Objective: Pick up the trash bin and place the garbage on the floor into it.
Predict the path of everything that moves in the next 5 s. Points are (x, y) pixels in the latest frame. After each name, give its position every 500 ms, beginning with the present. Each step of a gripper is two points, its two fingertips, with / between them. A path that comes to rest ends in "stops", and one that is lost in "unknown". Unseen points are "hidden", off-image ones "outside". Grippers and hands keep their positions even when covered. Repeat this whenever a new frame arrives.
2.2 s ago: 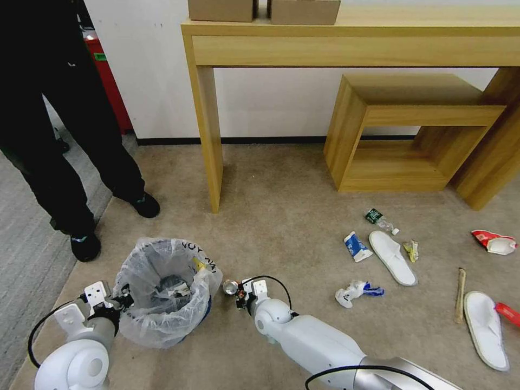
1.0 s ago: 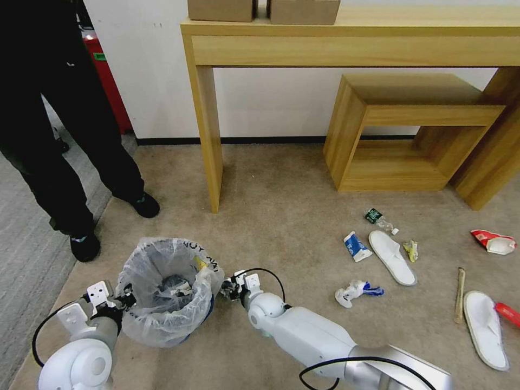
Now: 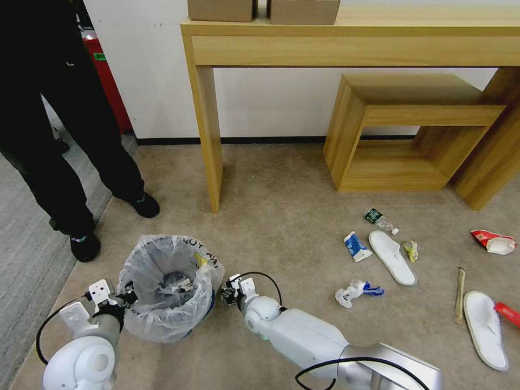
crushed orange can: (229, 292) (240, 267) (251, 242) (233, 236) (195, 242) (186, 263) (184, 286) (180, 297) (175, 299) stops
robot's left gripper: (131, 283)/(131, 283) (131, 284)/(131, 284) (129, 285)/(130, 285) (130, 285)/(130, 285) (133, 280)/(134, 280) (133, 280)/(133, 280) (132, 280)/(132, 280) (132, 282)/(132, 282) (129, 280)/(129, 280) (116, 284)/(116, 284) (120, 282)/(120, 282)
robot's right gripper: (234, 284)/(223, 289) (235, 287)/(229, 290) (242, 254)/(236, 256) (243, 206)/(237, 209) (186, 245)/(180, 251) (169, 265)/(162, 270) (169, 261)/(155, 274) (181, 244)/(152, 266) (250, 163)/(221, 168) (317, 144)/(287, 140) (399, 187)/(365, 178)

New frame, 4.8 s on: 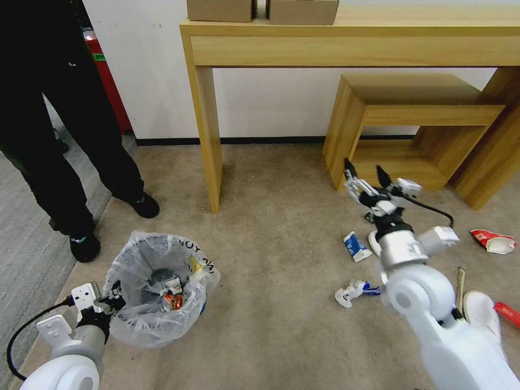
white and blue plastic wrapper: (357, 292) (357, 292) (357, 292) (357, 292) (352, 290) (330, 282) (290, 273) (270, 270) (267, 272) (267, 276) (267, 284)
white slipper: (392, 258) (392, 258) (392, 258) (392, 258) (386, 254) (359, 244) (314, 231) (289, 226) (286, 227) (287, 230) (287, 236)
robot's right gripper: (378, 166)/(346, 158) (398, 197)/(364, 189) (393, 205)/(358, 198) (392, 209)/(357, 203) (390, 211)/(355, 205) (393, 211)/(357, 205) (392, 212)/(357, 206) (388, 212)/(353, 207) (384, 213)/(349, 208) (377, 213)/(343, 209) (377, 214)/(343, 211)

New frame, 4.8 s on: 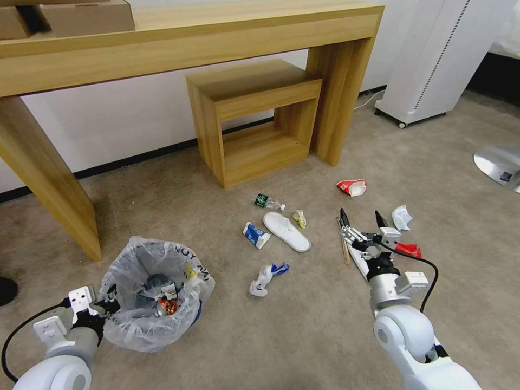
crushed orange can: (167, 305) (167, 304) (168, 304) (168, 304) (170, 303) (170, 302) (170, 301) (170, 299) stops
white and blue plastic wrapper: (267, 279) (267, 292) (268, 300) (268, 301) (268, 301) (268, 301) (268, 301) (267, 301) (273, 286) (284, 260) (239, 257)
white slipper: (287, 232) (287, 241) (287, 247) stops
robot's right gripper: (378, 213)/(343, 210) (376, 213)/(341, 211) (367, 219)/(333, 215) (316, 264)/(291, 250) (298, 295)/(274, 279) (282, 305)/(258, 291) (272, 310)/(248, 299) (268, 305)/(252, 299) (267, 305)/(266, 305) (277, 250)/(277, 249) (242, 214)/(242, 214)

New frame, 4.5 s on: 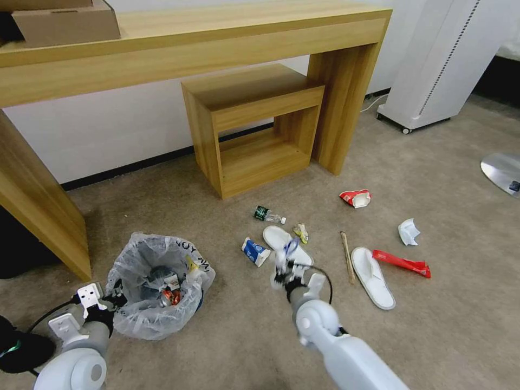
white and blue plastic wrapper: (284, 260) (239, 257) (194, 255) (149, 252) (162, 256) (164, 268) (162, 279) (157, 284) (156, 284) (158, 281) (159, 280)
robot's right gripper: (277, 250)/(277, 249) (242, 214)/(242, 214) (184, 240)/(184, 240) (149, 270)/(149, 270) (167, 271)/(161, 274) (179, 267)/(156, 282) (177, 240)/(143, 258) (246, 169)/(216, 172) (350, 167)/(320, 163) (397, 192)/(361, 187) (399, 214)/(363, 208)

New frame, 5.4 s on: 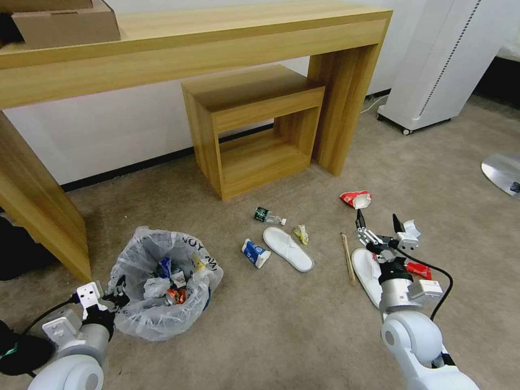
trash bin with plastic liner: (165, 284) (167, 286) (170, 288) (171, 289) (171, 289) (171, 290) (168, 291) (173, 287) stops
crushed orange can: (175, 296) (178, 298) (180, 300) (181, 301) (181, 301) (180, 302) (179, 302) (183, 299) stops
white and blue plastic wrapper: (158, 281) (161, 283) (163, 285) (165, 287) (165, 287) (164, 288) (162, 288) (168, 285) stops
white slipper: (288, 249) (288, 260) (289, 271) (291, 282) (293, 295) stops
robot's left gripper: (123, 278)/(123, 278) (124, 278)/(124, 278) (127, 280)/(127, 280) (130, 282)/(130, 282) (130, 283)/(131, 282) (130, 283)/(130, 283) (128, 285)/(129, 285) (133, 280)/(134, 280) stops
robot's right gripper: (396, 216)/(360, 211) (394, 216)/(358, 211) (390, 216)/(355, 212) (387, 217)/(352, 213) (378, 220)/(344, 216) (337, 233)/(307, 232) (330, 256)/(302, 256) (330, 273)/(303, 275) (318, 274)/(292, 277) (298, 274)/(274, 279) (299, 280)/(281, 284)

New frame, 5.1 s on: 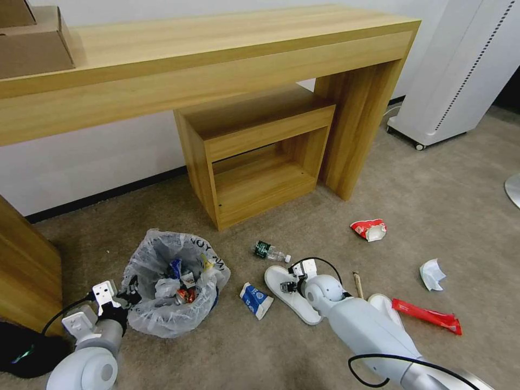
trash bin with plastic liner: (175, 284) (175, 283) (175, 282) (175, 281) (177, 280) (182, 283) (186, 288) (185, 288) (184, 288) stops
crushed orange can: (185, 295) (186, 294) (185, 294) (186, 292) (188, 291) (193, 293) (200, 299) (201, 300) hidden hidden hidden
white and blue plastic wrapper: (169, 282) (170, 281) (169, 281) (169, 280) (171, 279) (177, 280) (182, 286) (183, 287) hidden hidden hidden
white slipper: (292, 295) (291, 297) (290, 287) (266, 235) (222, 193) (180, 210) (162, 240) (160, 256) (163, 265) (166, 274) (164, 276)
robot's left gripper: (136, 278)/(136, 278) (135, 277)/(136, 277) (136, 278)/(136, 278) (134, 277)/(135, 277) (137, 274)/(137, 273) (142, 275)/(142, 274) (149, 279)/(149, 279) (149, 278)/(150, 278) (149, 279)/(149, 279) (144, 280)/(144, 280) (139, 280)/(140, 280)
robot's right gripper: (296, 280)/(281, 284) (286, 283)/(283, 284) (289, 273)/(289, 273) (274, 212)/(274, 212) (217, 171)/(217, 171) (172, 207)/(172, 207) (158, 238)/(158, 238) (162, 254)/(162, 254) (172, 246)/(163, 268) (207, 187)/(183, 217) (261, 186)/(234, 196)

